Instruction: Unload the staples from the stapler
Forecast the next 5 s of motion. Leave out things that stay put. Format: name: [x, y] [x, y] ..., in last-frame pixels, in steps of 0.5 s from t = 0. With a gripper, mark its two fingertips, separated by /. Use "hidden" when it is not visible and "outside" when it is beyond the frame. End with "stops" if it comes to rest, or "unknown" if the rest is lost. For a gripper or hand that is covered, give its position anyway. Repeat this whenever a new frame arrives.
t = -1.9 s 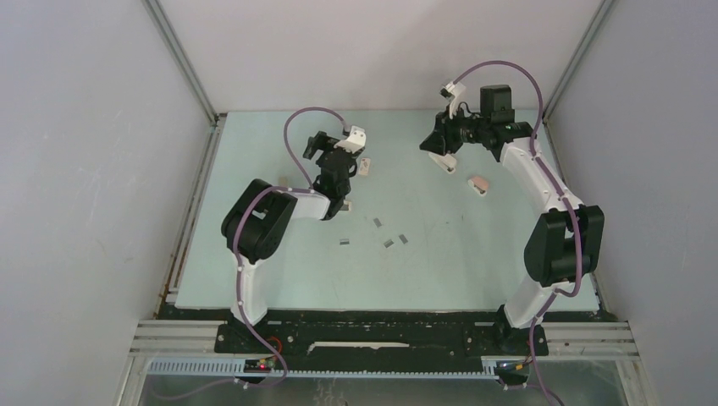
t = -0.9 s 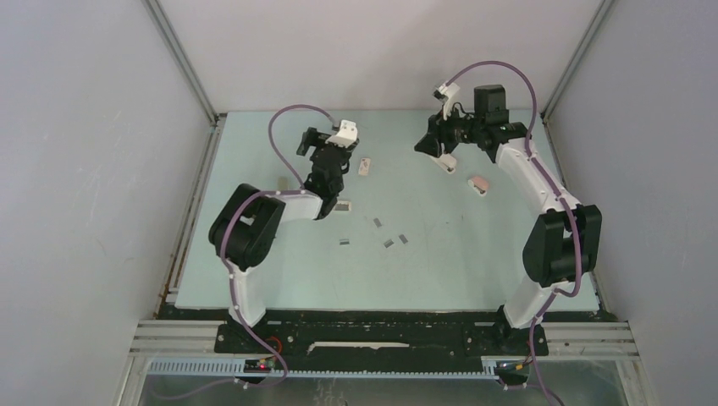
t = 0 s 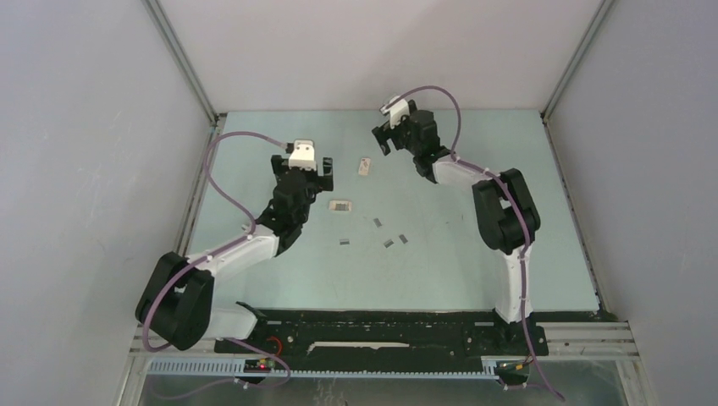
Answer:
robot's left gripper: [293, 162]/[326, 164] [289, 173]/[321, 173] [285, 175]/[318, 174] [285, 176]/[317, 176] [286, 177]/[318, 176] [284, 178]/[316, 177] [283, 177]/[315, 176] [282, 179]/[314, 177] [283, 178]/[314, 176] [284, 180]/[315, 178] [289, 180]/[318, 176]
robot's right gripper: [377, 136]/[399, 119] [360, 154]/[378, 134] [358, 156]/[374, 134] [353, 155]/[369, 134] [352, 146]/[368, 124] [342, 153]/[354, 130] [342, 157]/[354, 134] [336, 150]/[348, 128] [342, 165]/[352, 143] [344, 165]/[356, 143] [344, 150]/[359, 128]

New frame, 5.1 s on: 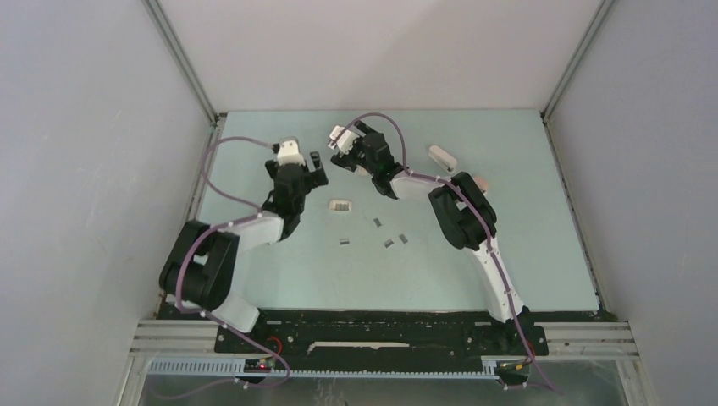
robot's left gripper: [290, 169]/[319, 164] [296, 142]/[326, 140] [294, 140]/[323, 139] [293, 134]/[322, 132] [298, 133]/[327, 133] [300, 132]/[329, 133] [299, 135]/[328, 136] [287, 120]/[319, 118] [282, 138]/[314, 133] [317, 176]/[342, 170] [325, 199]/[346, 196]
robot's right gripper: [345, 151]/[360, 129] [352, 146]/[368, 125] [344, 149]/[359, 127] [336, 148]/[351, 125] [343, 148]/[359, 126] [347, 146]/[363, 124] [351, 143]/[367, 121] [364, 143]/[381, 121] [392, 156]/[405, 133] [396, 196]/[408, 184] [387, 201]/[399, 192]

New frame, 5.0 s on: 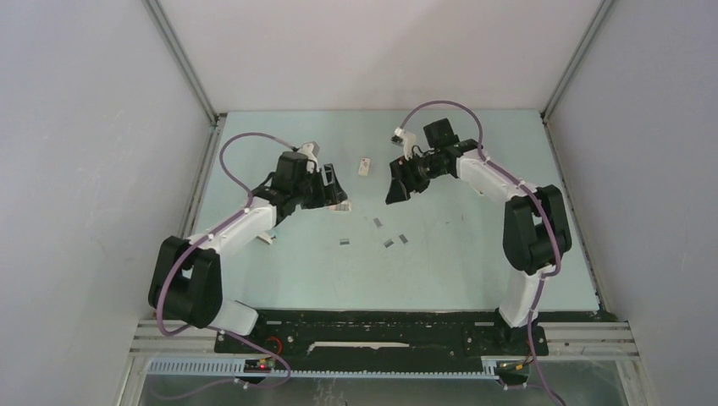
robot's left gripper: [326, 200]/[346, 196] [321, 210]/[339, 208] [320, 202]/[332, 199] [324, 186]/[333, 184] [327, 187]/[334, 184] [330, 186]/[336, 184] [331, 190]/[337, 188] [333, 193]/[337, 191] [337, 197]/[340, 196] [337, 206]/[340, 205] [337, 208]/[340, 207]
robot's right gripper: [386, 202]/[398, 194] [375, 221]/[387, 212] [373, 221]/[383, 215] [374, 224]/[381, 219] [375, 224]/[378, 221] [376, 223]/[378, 221] [375, 223]/[377, 222] [371, 219]/[373, 217] [370, 216]/[372, 214] [373, 210]/[374, 208] [358, 204]/[360, 203]

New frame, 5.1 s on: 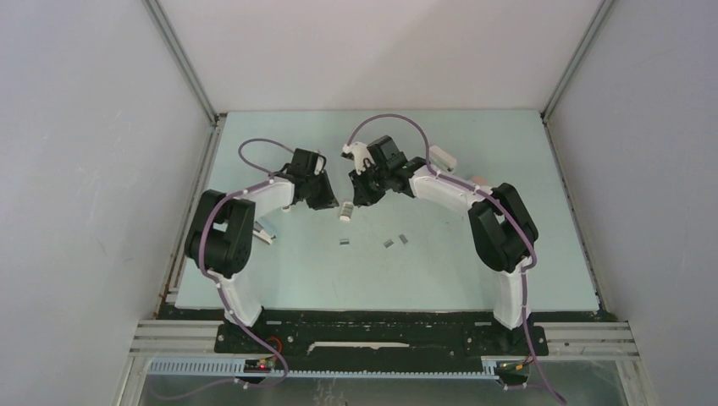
robot's left gripper: [334, 205]/[337, 204] [312, 202]/[316, 201] [302, 214]/[306, 212] [301, 214]/[305, 212] [301, 214]/[305, 212] [301, 212]/[304, 211] [304, 209]/[310, 207] [312, 213]/[316, 211] [330, 232]/[344, 235] [344, 220]/[357, 231] [334, 228]/[344, 243]
robot's right gripper: [355, 203]/[357, 201] [343, 195]/[344, 192] [345, 205]/[346, 203] [347, 208]/[348, 206] [347, 208]/[348, 204] [346, 209]/[348, 204] [346, 187]/[348, 184] [370, 223]/[370, 223] [382, 215]/[383, 214] [392, 218]/[392, 217] [410, 206]/[410, 205]

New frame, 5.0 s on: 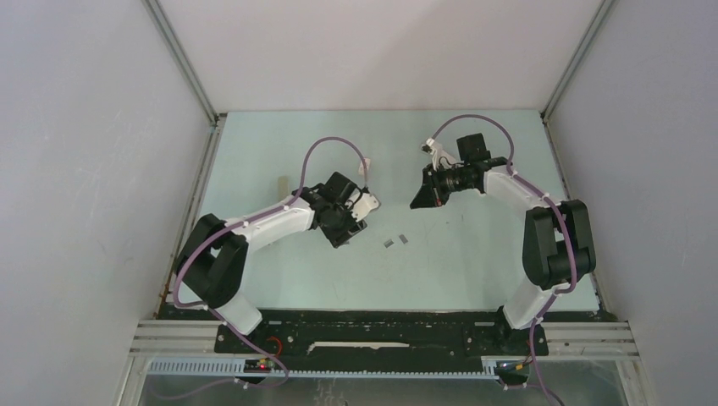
grey staple strip: [344, 241] [344, 241] [344, 241] [344, 241] [344, 241] [344, 241] [344, 241] hidden hidden hidden [380, 215]
robot's left gripper: [334, 228]/[344, 242] [336, 226]/[344, 241] [336, 227]/[343, 243] [341, 226]/[347, 241] [342, 234]/[348, 247] [345, 237]/[349, 246] [343, 236]/[346, 243] [346, 239]/[347, 241] [356, 234]/[357, 236] [366, 232]/[368, 233] [380, 213]/[381, 213]

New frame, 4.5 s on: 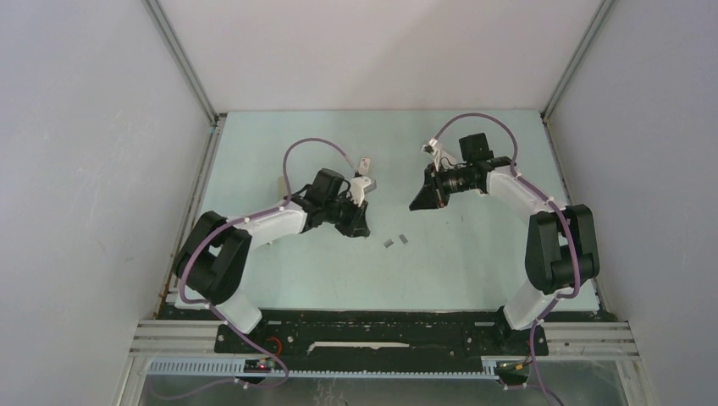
robot's left gripper: [367, 232]/[369, 233] [380, 212]/[381, 213] [381, 221]/[382, 221] [375, 222]/[377, 222] [366, 220]/[372, 220] [366, 219]/[370, 219] [369, 219]/[376, 221] [366, 222]/[376, 225] [370, 226]/[378, 229] [372, 226]/[379, 228] [375, 226]/[377, 226]

